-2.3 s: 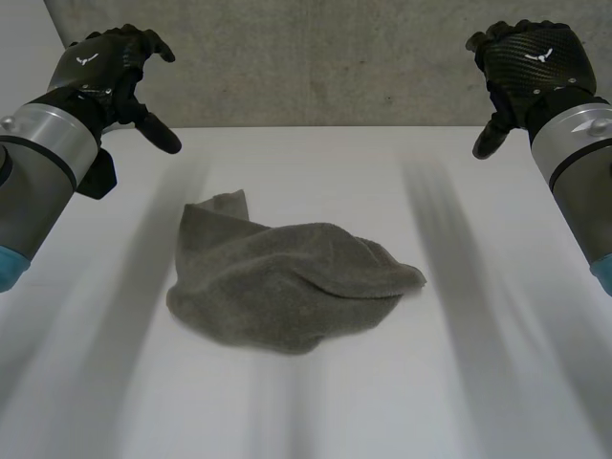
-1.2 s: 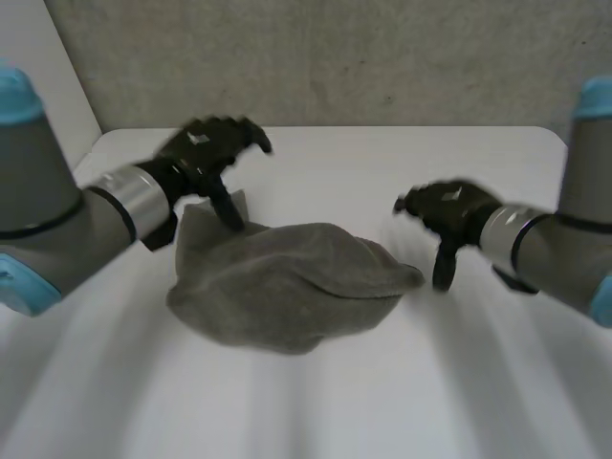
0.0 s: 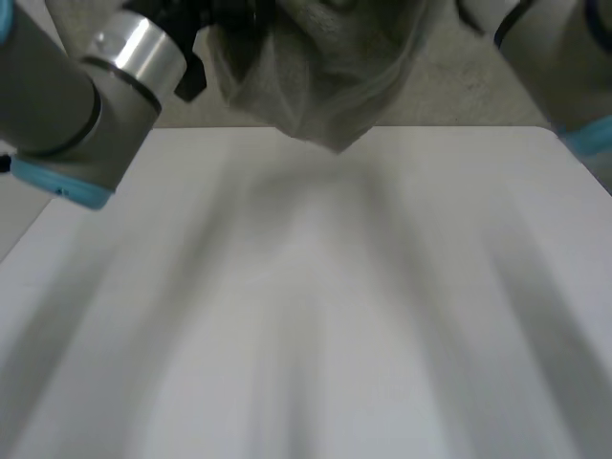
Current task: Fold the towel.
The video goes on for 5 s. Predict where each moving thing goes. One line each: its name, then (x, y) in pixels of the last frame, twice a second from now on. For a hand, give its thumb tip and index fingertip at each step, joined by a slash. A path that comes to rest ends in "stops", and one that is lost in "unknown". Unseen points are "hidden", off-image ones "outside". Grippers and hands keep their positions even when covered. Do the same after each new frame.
gray towel: (321, 59) (323, 274) (329, 283) (330, 283) (317, 271) (311, 279) (303, 282) (293, 281) (285, 281) stops
left robot hand: (244, 62)/(263, 14) (281, 261)/(297, 212) (295, 244)/(316, 204) (292, 258)/(309, 236) (285, 247)/(299, 234) (266, 244)/(277, 230) (255, 242)/(275, 207) (246, 238)/(279, 179) (250, 240)/(290, 167) (281, 258)/(308, 214) (281, 260)/(297, 238)
right robot hand: outside (402, 294)/(338, 226) (423, 316)/(397, 237) (431, 324)/(413, 292) (410, 256)/(394, 242) (414, 243)/(397, 235) (413, 261)/(383, 234) (409, 284)/(364, 230) (408, 302)/(361, 223) (414, 320)/(385, 234) (417, 331)/(386, 244)

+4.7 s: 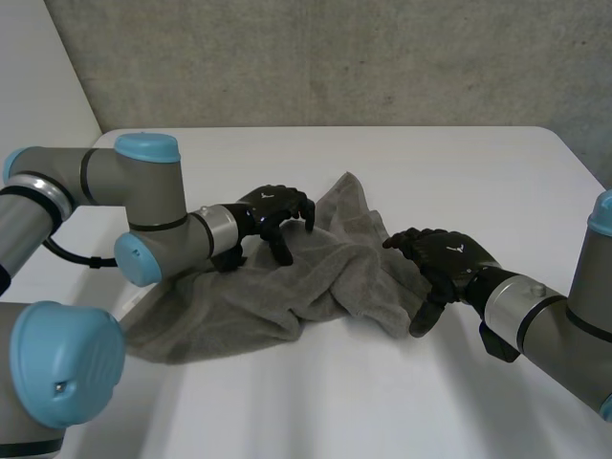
gray towel: (285, 281) (283, 282) (282, 284) (281, 285) (281, 285) (280, 283) (279, 281) (277, 279) (322, 100) (330, 166) (323, 256)
left robot hand: (287, 263)/(309, 229) (277, 257)/(289, 244) (244, 278)/(268, 257) (224, 290)/(256, 264) (256, 270)/(281, 247) (254, 265)/(278, 244) (243, 263)/(267, 244) (232, 262)/(257, 244) outside (204, 305)/(228, 270) (203, 293)/(237, 250)
right robot hand: (416, 331)/(385, 245) (417, 332)/(386, 244) (421, 337)/(385, 250) (424, 342)/(383, 256) (424, 348)/(383, 263) (420, 327)/(385, 262) (416, 299)/(388, 258) (411, 272)/(390, 253) outside (427, 321)/(384, 286) (427, 321)/(384, 284)

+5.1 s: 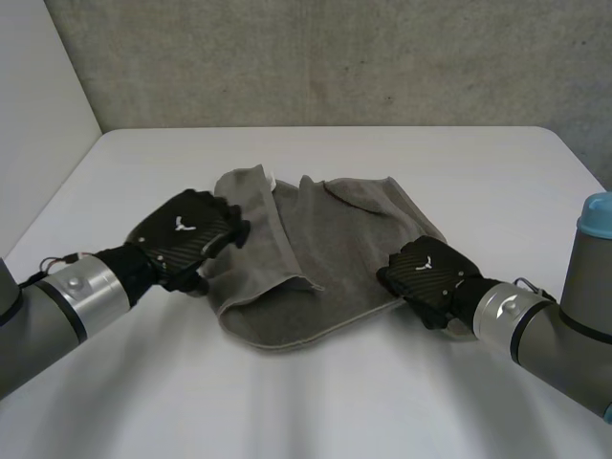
gray towel: (323, 256) (323, 258) (323, 259) (323, 259) (341, 228) (337, 249) (334, 264) (347, 231) (348, 214) (336, 223) (323, 232)
left robot hand: (203, 289)/(240, 244) (273, 308)/(294, 286) (272, 296)/(284, 278) (254, 286)/(265, 271) (189, 213)/(206, 197) (178, 263)/(194, 247) (178, 277)/(192, 262) (155, 212)/(172, 191) (153, 195)/(172, 171) (175, 226)/(191, 204) (197, 256)/(211, 236)
right robot hand: (427, 320)/(384, 283) (427, 331)/(384, 292) (426, 335)/(384, 296) (425, 334)/(384, 294) (458, 253)/(432, 233) (454, 291)/(434, 268) (438, 335)/(418, 308) (480, 262)/(457, 238) (498, 223)/(472, 200) (473, 252)/(446, 227) (448, 281)/(420, 253)

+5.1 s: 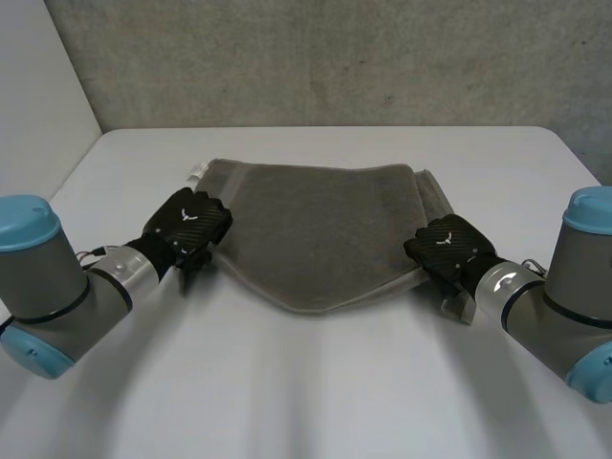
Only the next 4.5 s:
gray towel: (320, 233) (319, 228) (327, 216) (327, 199) (320, 67) (327, 194) (333, 233) (325, 243) (324, 251) (324, 251)
left robot hand: (202, 262)/(215, 243) (173, 266)/(183, 248) (150, 229)/(157, 208) (123, 137)/(135, 115) outside (151, 194)/(160, 176) (134, 186)/(145, 168) (161, 205)/(174, 180) (153, 233)/(171, 173) (162, 245)/(180, 181)
right robot hand: (443, 287)/(415, 258) (461, 284)/(443, 256) (497, 246)/(488, 227) (556, 162)/(529, 137) outside (506, 208)/(486, 184) (513, 199)/(493, 179) (477, 206)/(453, 171) (494, 231)/(463, 167) (515, 269)/(492, 237)

